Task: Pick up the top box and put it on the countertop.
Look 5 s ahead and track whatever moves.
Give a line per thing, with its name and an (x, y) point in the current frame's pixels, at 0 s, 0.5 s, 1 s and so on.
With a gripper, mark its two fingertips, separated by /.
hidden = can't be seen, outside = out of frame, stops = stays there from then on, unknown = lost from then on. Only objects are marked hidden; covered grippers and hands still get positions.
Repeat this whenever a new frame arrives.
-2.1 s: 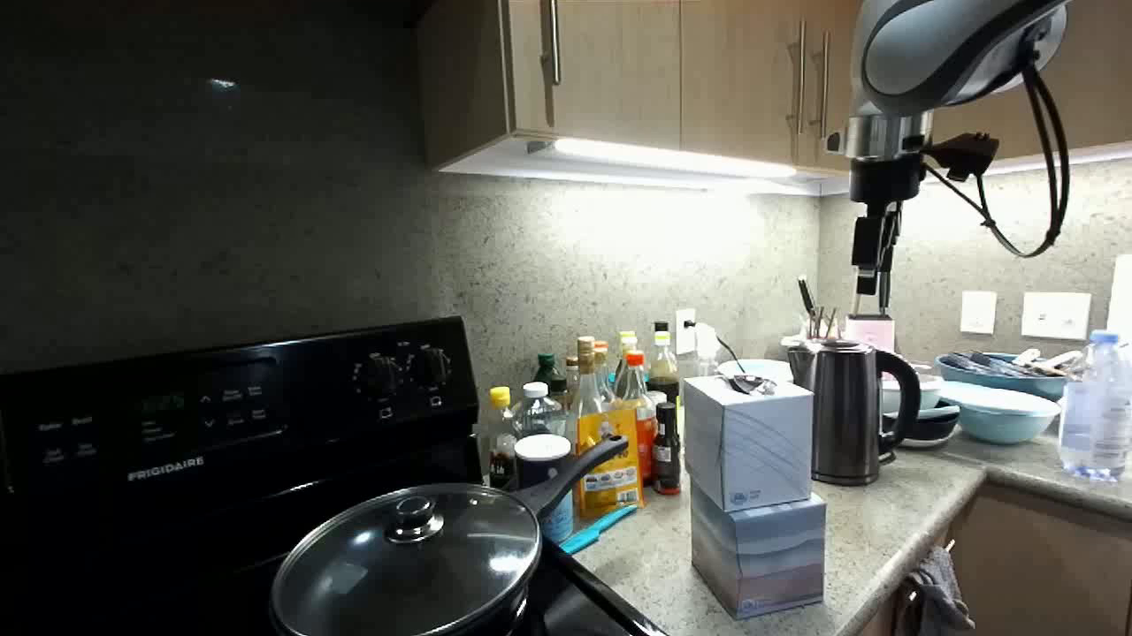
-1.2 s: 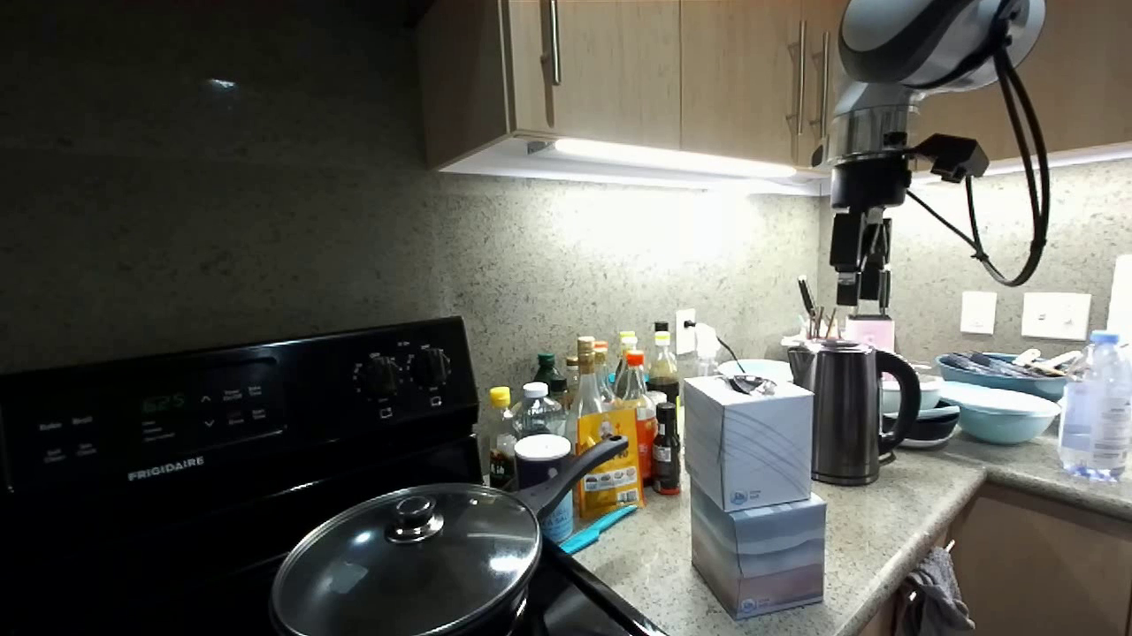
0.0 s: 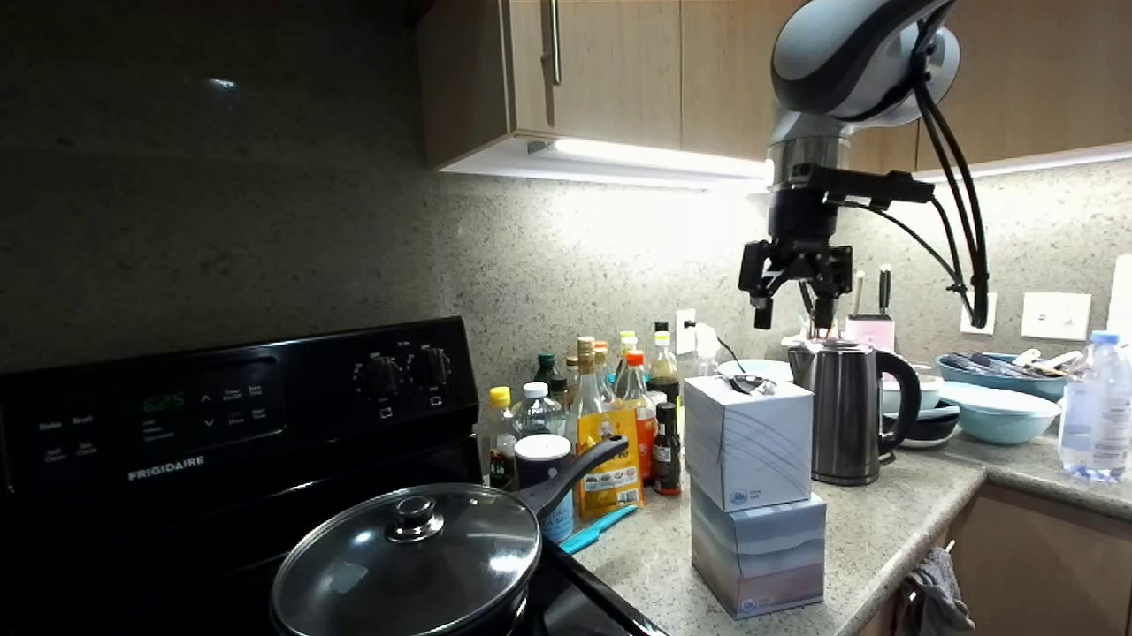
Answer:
white marbled tissue box: (748, 440) (748, 440) (748, 440) (748, 440) (751, 439) (756, 434) (799, 412) (831, 420) (842, 450) (806, 470) (809, 482)
gripper: (822, 330)/(765, 331) (809, 336)/(748, 337) (818, 364)/(757, 367) (817, 382)/(763, 386) (793, 386)/(770, 388) (783, 386)/(778, 386) (823, 362)/(819, 362) (876, 363)/(872, 363) (857, 405)/(855, 405) (821, 427)/(819, 428) (829, 441)/(826, 442)

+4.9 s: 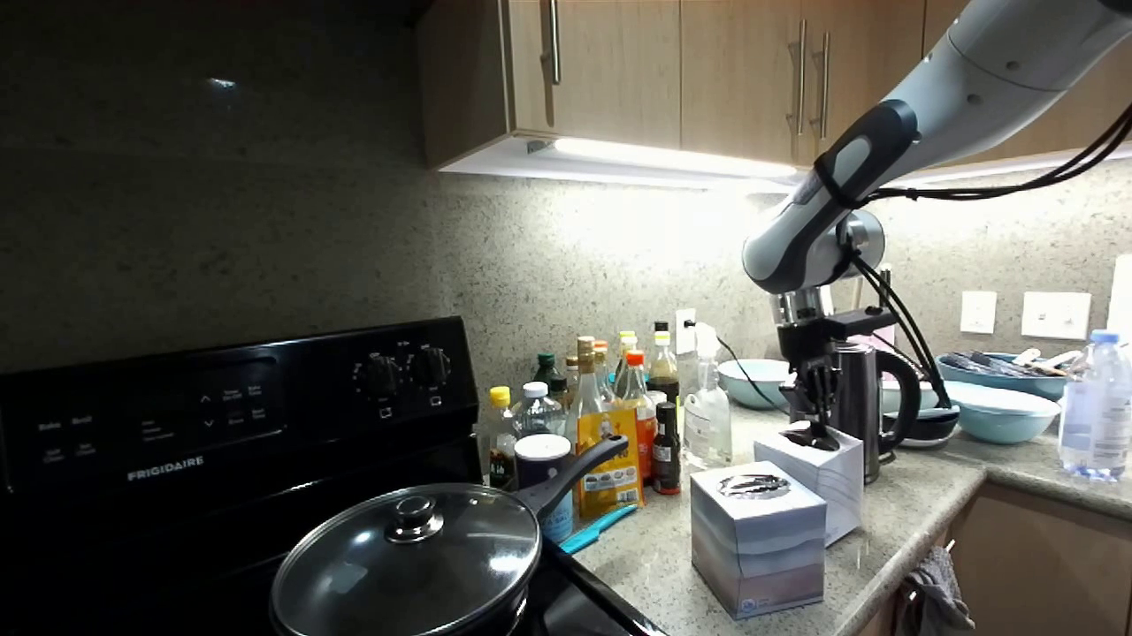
blue and pink striped tissue box: (759, 537) (759, 537) (759, 537) (759, 537) (759, 537) (759, 537) (759, 537) (759, 537) (754, 535) (743, 523) (743, 519)
gripper: (826, 439)/(824, 440) (836, 436)/(821, 443) (834, 398)/(801, 410) (832, 351)/(790, 363) (837, 351)/(794, 363) (845, 422)/(793, 428) (834, 473)/(779, 484) (813, 493)/(771, 502) (802, 490)/(770, 496) (778, 483)/(762, 486) (771, 478)/(763, 480)

